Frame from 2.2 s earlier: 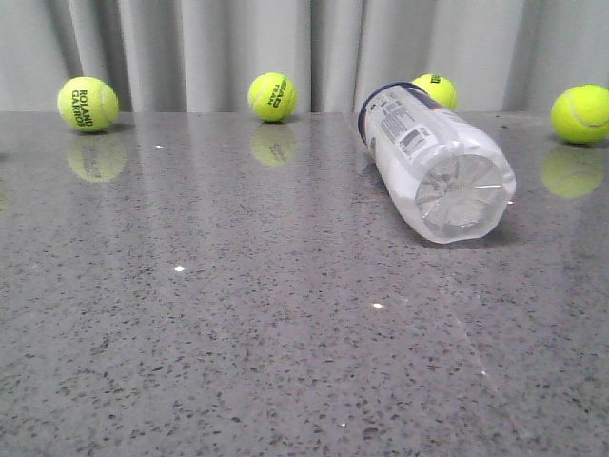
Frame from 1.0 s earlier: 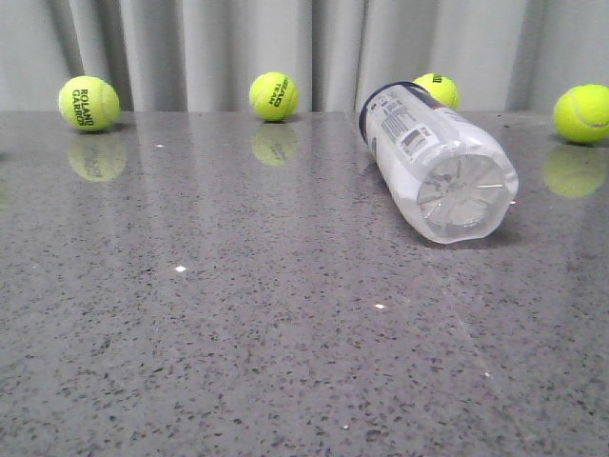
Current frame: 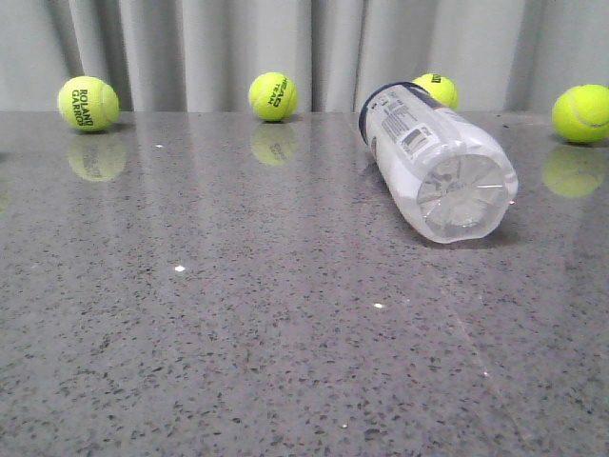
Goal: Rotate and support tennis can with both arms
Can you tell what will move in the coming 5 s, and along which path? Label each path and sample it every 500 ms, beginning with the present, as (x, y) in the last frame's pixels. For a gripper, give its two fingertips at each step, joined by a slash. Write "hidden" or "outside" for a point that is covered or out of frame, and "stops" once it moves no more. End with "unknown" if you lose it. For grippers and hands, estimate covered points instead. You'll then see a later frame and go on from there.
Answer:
white and blue tennis can: (434, 160) (434, 160) (434, 160) (434, 160) (434, 160) (437, 161) (420, 136) (387, 94) (354, 51) (317, 92) (294, 132)
robot's right gripper: outside outside outside (544, 28)/outside (444, 101)/(515, 125) (418, 166)/(484, 190) (419, 173)/(476, 193) (395, 120)/(445, 134) (355, 82)/(376, 71) (323, 123)/(313, 95) (317, 190)/(307, 162)

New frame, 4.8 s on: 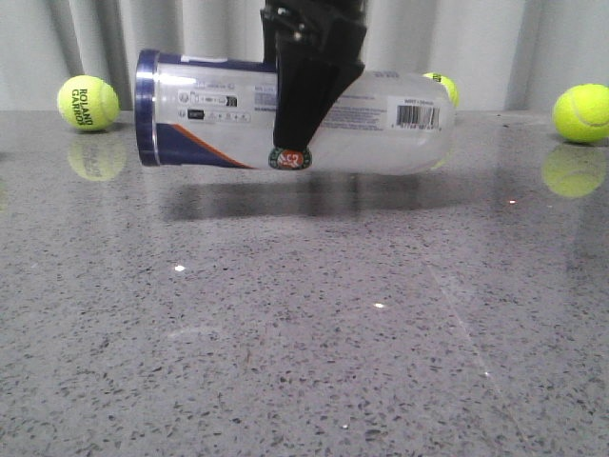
white and blue tennis can: (294, 116) (294, 156) stops
robot's right gripper: (318, 170)/(308, 143) (315, 208)/(306, 180) (315, 214)/(305, 180) (322, 175)/(311, 141) (350, 47)/(376, 30) (438, 3)/outside (595, 18)/(595, 18) outside outside outside outside

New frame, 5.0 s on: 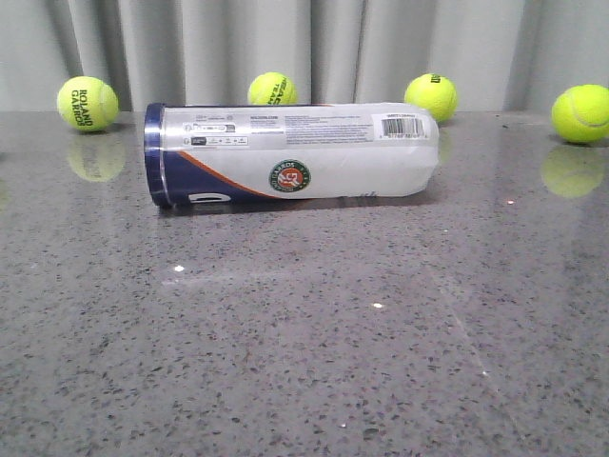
white and blue tennis can: (291, 153) (290, 151) (291, 153) (291, 153) (291, 152) (291, 152) (291, 152) (292, 152) (297, 144) (289, 109) (258, 5)
robot's left gripper: outside outside outside (5, 52)/(61, 17) (111, 133)/(152, 91) (160, 165)/(190, 116) (218, 175)/(246, 126) (241, 189)/(267, 141) (262, 150)/(266, 141) (262, 113)/(265, 106) outside

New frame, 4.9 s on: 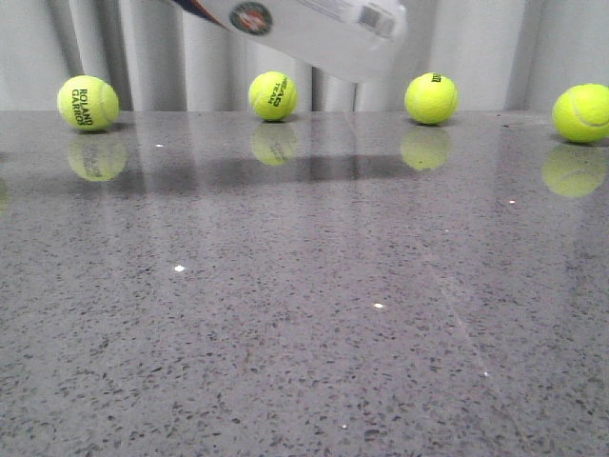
white and blue tennis can: (263, 6) (242, 1) (231, 26) (221, 52) (219, 70) (255, 60) (290, 51) (299, 47) stops

